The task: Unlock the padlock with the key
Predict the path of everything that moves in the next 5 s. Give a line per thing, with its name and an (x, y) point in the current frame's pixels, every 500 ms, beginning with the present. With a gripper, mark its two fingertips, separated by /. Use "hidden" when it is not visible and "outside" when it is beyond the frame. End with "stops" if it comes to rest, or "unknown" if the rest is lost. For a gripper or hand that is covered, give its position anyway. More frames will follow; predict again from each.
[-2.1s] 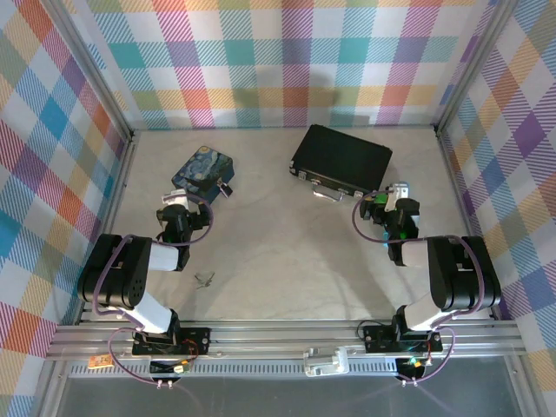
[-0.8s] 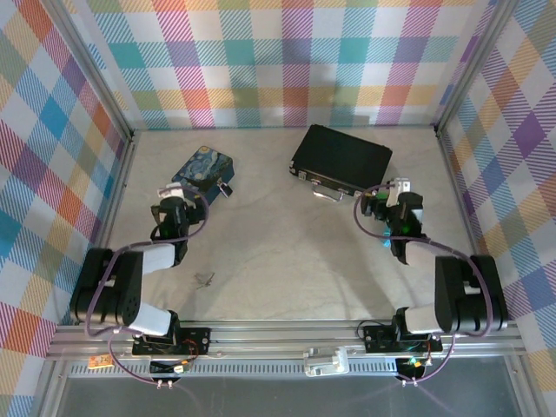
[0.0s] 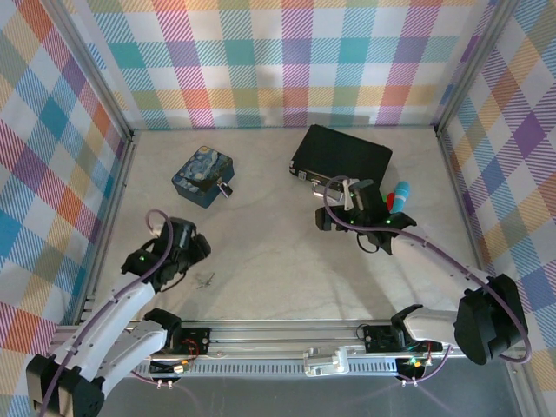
small silver keys on a ring: (204, 280) hidden hidden (278, 255) hidden hidden hidden hidden (288, 228) (289, 221) (288, 216)
robot's left gripper: (182, 256)/(201, 245) (198, 282)/(210, 275) (239, 269)/(250, 264) (265, 251)/(277, 244) (213, 237)/(223, 225) (209, 232)/(219, 220) (208, 232)/(218, 220) (217, 227)/(227, 216) (255, 217)/(264, 209) (269, 203)/(276, 194) (276, 203)/(281, 194)
robot's right gripper: (322, 215)/(350, 212) (321, 222)/(349, 220) (323, 220)/(353, 216) (318, 234)/(342, 234) (275, 250)/(287, 244) (272, 260)/(283, 250) (277, 258)/(283, 253) (286, 247)/(288, 247) (286, 231)/(287, 230) (291, 214)/(292, 214) (288, 211)/(289, 210)

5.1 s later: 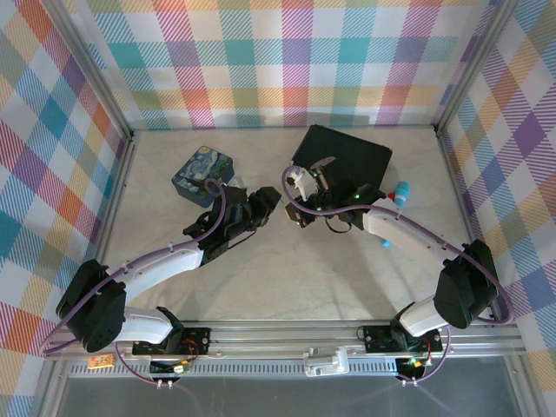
small silver keys on a ring: (288, 215) (285, 214) (280, 208) (275, 201) (282, 201) (287, 201) (281, 205) (283, 206) (285, 208) (284, 205) (285, 201)
robot's left gripper: (276, 202)/(280, 194) (274, 201)/(277, 195) (277, 198)/(277, 198) (274, 184)/(274, 184) (280, 182)/(280, 182) (284, 181)/(284, 181) (284, 181)/(284, 181) (267, 180)/(276, 180) (276, 188)/(280, 189) stops
robot's right gripper: (287, 210)/(289, 209) (282, 211)/(283, 210) (282, 213)/(283, 212) (295, 201)/(305, 195) (293, 199)/(298, 196) (287, 198)/(291, 195) (284, 199)/(285, 199) (285, 196)/(285, 196) (285, 203)/(285, 203) (286, 200)/(288, 198) (285, 196)/(287, 193)

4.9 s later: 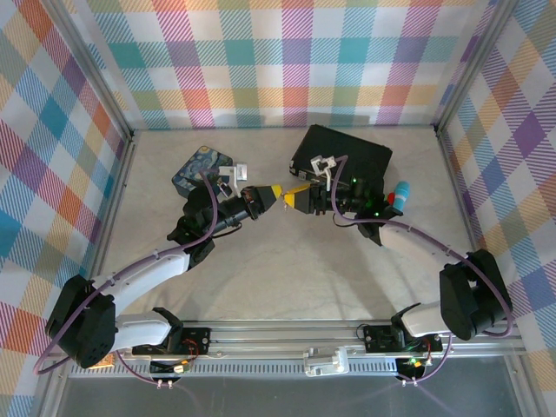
small silver keys on a ring: (285, 202) (283, 198) (283, 198) (282, 202) (293, 210) (295, 210) stops
blue patterned tin box: (202, 176) (202, 176) (202, 176) (202, 176) (202, 176) (201, 174) (200, 171) (200, 169) (200, 168) (209, 181) (216, 190)
robot's left gripper: (280, 187)/(280, 187) (279, 185)/(279, 185) (277, 186)/(277, 186) (254, 186)/(263, 184) (224, 205)/(237, 197) (207, 197)/(221, 187) (212, 196)/(226, 187) (210, 192)/(222, 185) (210, 191)/(217, 187) (221, 204)/(227, 200) (222, 224)/(238, 216)
robot's right gripper: (286, 198)/(288, 195) (282, 198)/(283, 195) (283, 197)/(283, 197) (285, 204)/(285, 204) (296, 213)/(296, 213) (301, 214)/(301, 213) stops

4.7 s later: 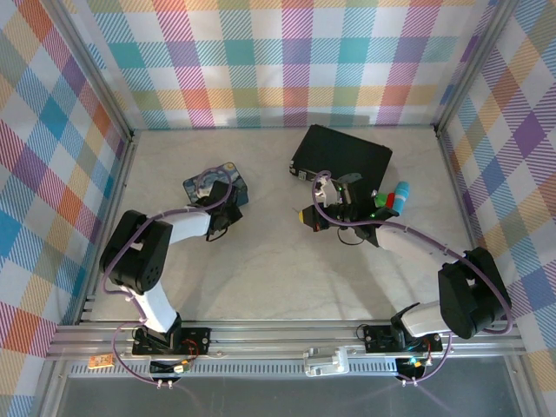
small silver keys on a ring: (298, 212) (298, 211) (298, 211) (298, 210) (298, 211) (295, 214) (280, 219) (269, 221) stops
blue patterned tin box: (215, 189) (216, 190) (217, 191) (217, 191) (215, 189) (222, 192) (230, 190) (236, 187) stops
robot's left gripper: (226, 217)/(233, 213) (225, 222)/(240, 216) (225, 219)/(239, 215) (226, 215)/(232, 213) (232, 213)/(237, 211) (247, 211)/(248, 210) (255, 208)/(255, 207) (258, 209)/(258, 207) stops
robot's right gripper: (301, 215)/(301, 215) (301, 216)/(301, 216) (301, 214)/(302, 214) (301, 214)/(302, 213) (301, 215)/(301, 215) (297, 217)/(297, 217) (280, 230)/(281, 230) (269, 219)/(269, 219) stops

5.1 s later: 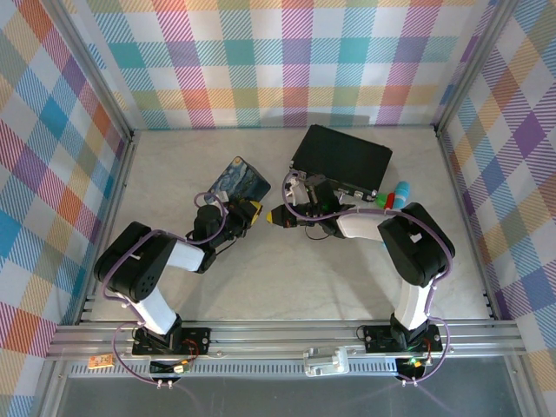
blue patterned tin box: (238, 186) (238, 187) (238, 189) (239, 190) (241, 194) (243, 197) (240, 200) (236, 201) stops
robot's left gripper: (259, 208)/(260, 207) (260, 208)/(260, 206) (258, 210)/(259, 209) (259, 208)/(260, 206) (261, 209)/(262, 207) (259, 213)/(260, 212) (255, 216)/(256, 215) (254, 214)/(255, 213) (252, 213)/(253, 212) (249, 211)/(250, 210) (247, 213)/(248, 211)

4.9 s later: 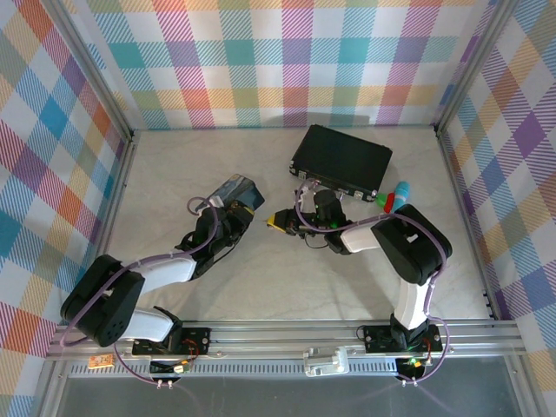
small silver keys on a ring: (266, 222) (270, 218) (270, 215) (265, 215) (265, 215) (263, 214) (261, 213) (259, 213) (259, 212) (259, 209) (256, 208)
blue patterned tin box: (233, 198) (239, 194) (243, 192) (243, 191) (242, 191) (240, 190) (235, 189) (230, 189) (231, 188) (234, 187) (236, 183)
small metal padlock: (251, 214) (253, 212) (254, 210) (254, 209) (254, 209) (253, 208) (250, 206) (249, 206) (250, 206) (252, 204) (251, 201)
robot's left gripper: (249, 213)/(249, 212) (249, 209)/(249, 208) (254, 208)/(254, 206) (254, 208)/(254, 206) (253, 208)/(254, 206) (254, 208)/(254, 207) (251, 205)/(251, 204) (250, 205)/(251, 204) (252, 205)/(253, 204) stops
robot's right gripper: (270, 220)/(270, 220) (275, 216)/(275, 216) (271, 214)/(271, 214) (269, 211)/(269, 211) (267, 214)/(267, 214) (265, 214)/(265, 214) (261, 211)/(261, 212) (260, 212)/(260, 212) (261, 211)/(261, 211) (260, 209)/(260, 209) (257, 204)/(257, 204)

